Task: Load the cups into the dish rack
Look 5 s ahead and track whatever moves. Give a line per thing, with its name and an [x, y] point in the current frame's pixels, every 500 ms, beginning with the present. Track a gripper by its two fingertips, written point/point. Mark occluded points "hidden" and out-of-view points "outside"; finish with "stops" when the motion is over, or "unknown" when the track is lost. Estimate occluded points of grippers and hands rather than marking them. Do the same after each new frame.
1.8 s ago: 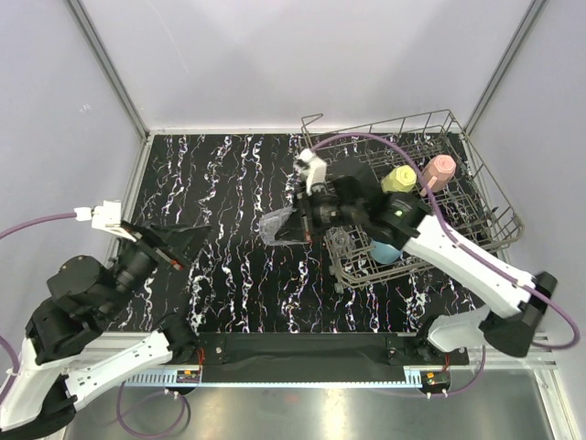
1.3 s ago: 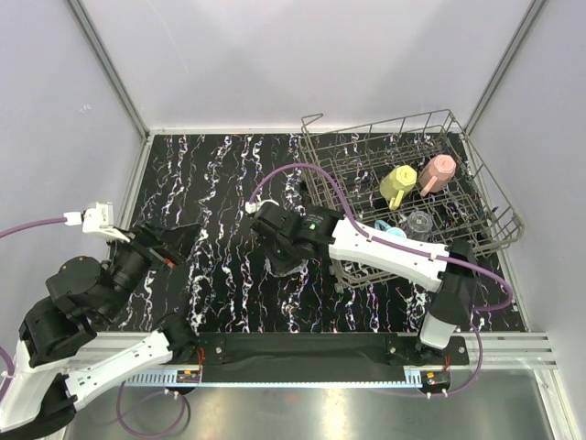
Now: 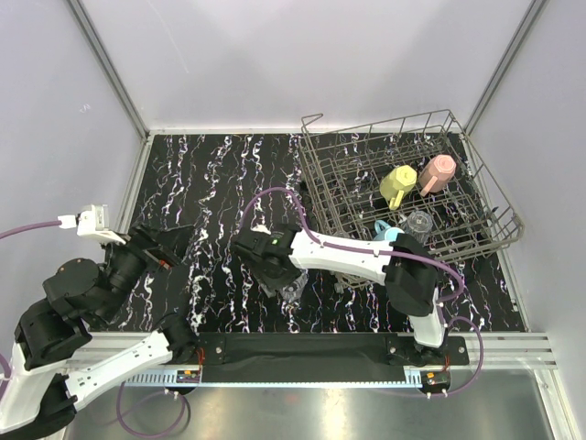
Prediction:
clear plastic tumbler: [291, 281] [291, 281] [291, 281] [291, 281] [288, 269] [276, 220] [279, 180] [285, 195] [278, 198] [275, 199] [273, 201]
robot's left gripper: [166, 230]/[192, 225] [193, 228]/[226, 224] [257, 257]/[283, 260] [265, 274]/[285, 276] [278, 277]/[278, 277] [268, 224]/[268, 224] [266, 173]/[266, 173] [283, 182]/[283, 183] [277, 190]/[277, 190] stops
robot's right gripper: [275, 293]/[289, 282] [307, 232]/[343, 221] [351, 239]/[387, 234] [346, 243]/[382, 237] [330, 237]/[363, 231] [321, 221]/[353, 216] [303, 204]/[329, 198] [305, 217]/[325, 203] [294, 228]/[306, 207] [282, 216]/[291, 198] [280, 214]/[287, 199]

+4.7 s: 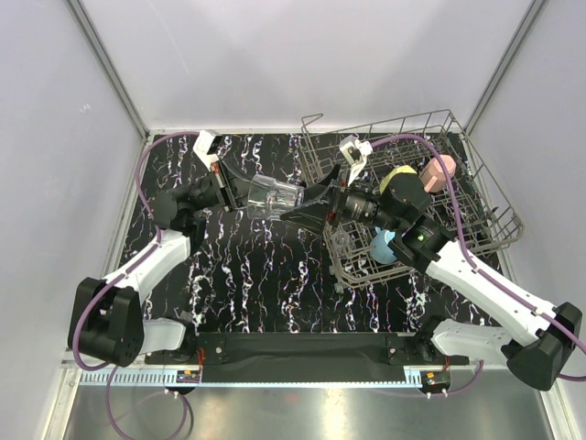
clear plastic tumbler: [275, 199] [292, 191] [322, 176] hidden [465, 205] [465, 213] [462, 221] [459, 224] stops
robot's left gripper: [277, 191]/[276, 191] [280, 185]/[272, 193] [241, 174]/[258, 169] [232, 182]/[251, 174] [232, 187]/[250, 177] [230, 187]/[248, 177] [231, 187]/[249, 177] [231, 187]/[249, 177] [233, 187]/[251, 178] [238, 189]/[257, 181] [263, 195]/[285, 200]
robot's right gripper: [281, 214]/[288, 198] [283, 214]/[294, 201] [350, 181]/[376, 180] [461, 179]/[489, 190] [456, 197]/[483, 207] [457, 208]/[483, 217] [452, 215]/[477, 224] [449, 216]/[474, 225] [447, 217]/[478, 228] [432, 201]/[462, 218] [418, 185]/[444, 205]

